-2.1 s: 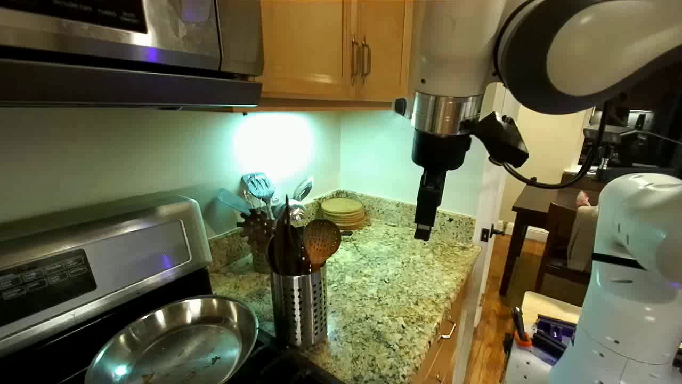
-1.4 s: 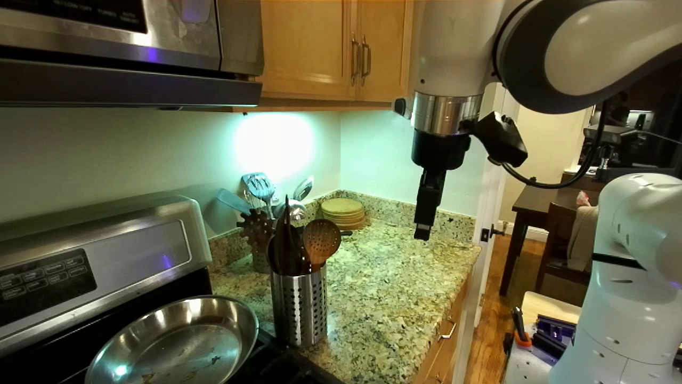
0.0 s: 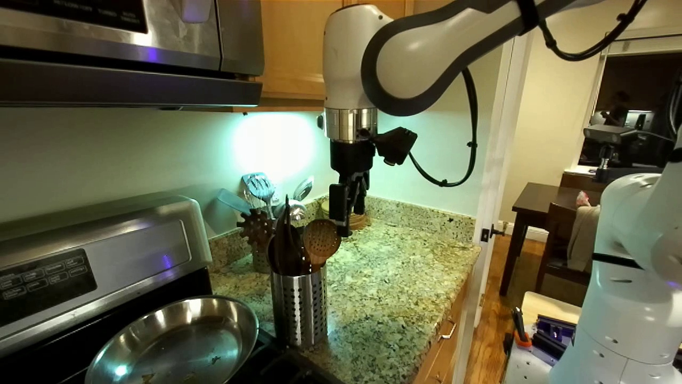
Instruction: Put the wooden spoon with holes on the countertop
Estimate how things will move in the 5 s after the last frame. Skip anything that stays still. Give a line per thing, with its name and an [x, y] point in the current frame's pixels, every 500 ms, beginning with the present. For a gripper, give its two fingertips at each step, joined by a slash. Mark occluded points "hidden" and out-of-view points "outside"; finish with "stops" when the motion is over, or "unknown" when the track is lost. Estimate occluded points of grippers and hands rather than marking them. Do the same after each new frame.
wooden spoon with holes: [313, 273] [313, 273] [313, 273] [313, 273] [312, 274] [311, 274] [314, 268] [321, 248] [323, 212] [335, 169] [360, 149]
gripper: [358, 213]/[343, 233] [350, 210]/[335, 231] [331, 209]/[316, 229] [329, 219]/[314, 239] [323, 228]/[313, 241] [319, 233]/[316, 237] [322, 230]/[321, 233] [328, 207]/[326, 210] [328, 170]/[326, 172] [342, 122]/[339, 124] [366, 106]/[363, 108]

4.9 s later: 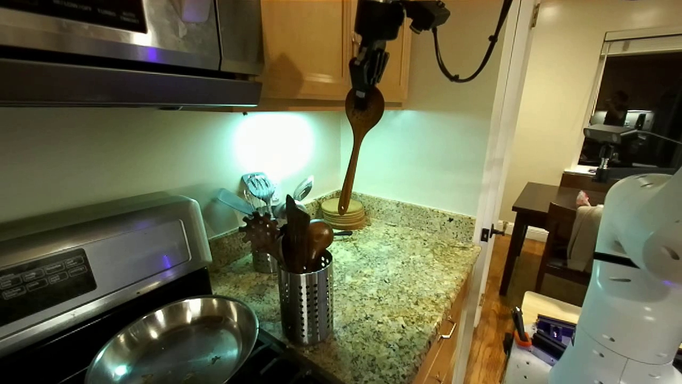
wooden spoon with holes: [357, 145] [381, 172] [386, 217] [381, 251] [377, 255] [377, 255] [379, 253] [381, 252] [377, 258] [372, 263] [375, 275]
gripper: [363, 106]/[361, 107] [386, 133]/[384, 135] [391, 182]/[389, 183] [387, 216]/[385, 217] [385, 221]/[383, 221] [385, 221]/[383, 221] [389, 219]/[387, 219] [396, 221]/[394, 221] [392, 225]/[390, 225] [387, 237]/[385, 236] [389, 251]/[387, 250]

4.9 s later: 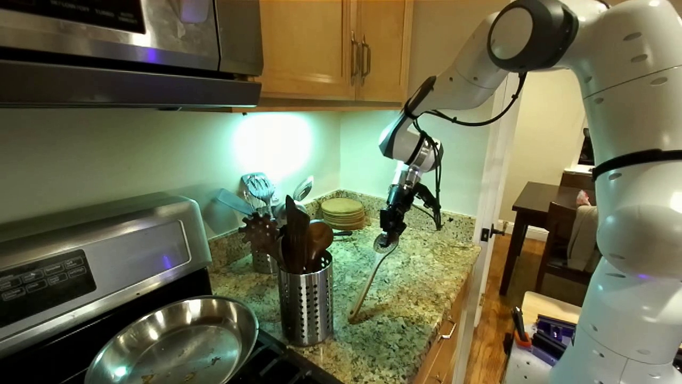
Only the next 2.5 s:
wooden spoon with holes: [373, 273] [383, 279] [401, 290] stops
gripper: [388, 247]/[386, 246] [390, 259]/[388, 257] [396, 259]/[388, 257] [398, 240]/[384, 240] [406, 210]/[392, 217] [415, 197]/[402, 208]

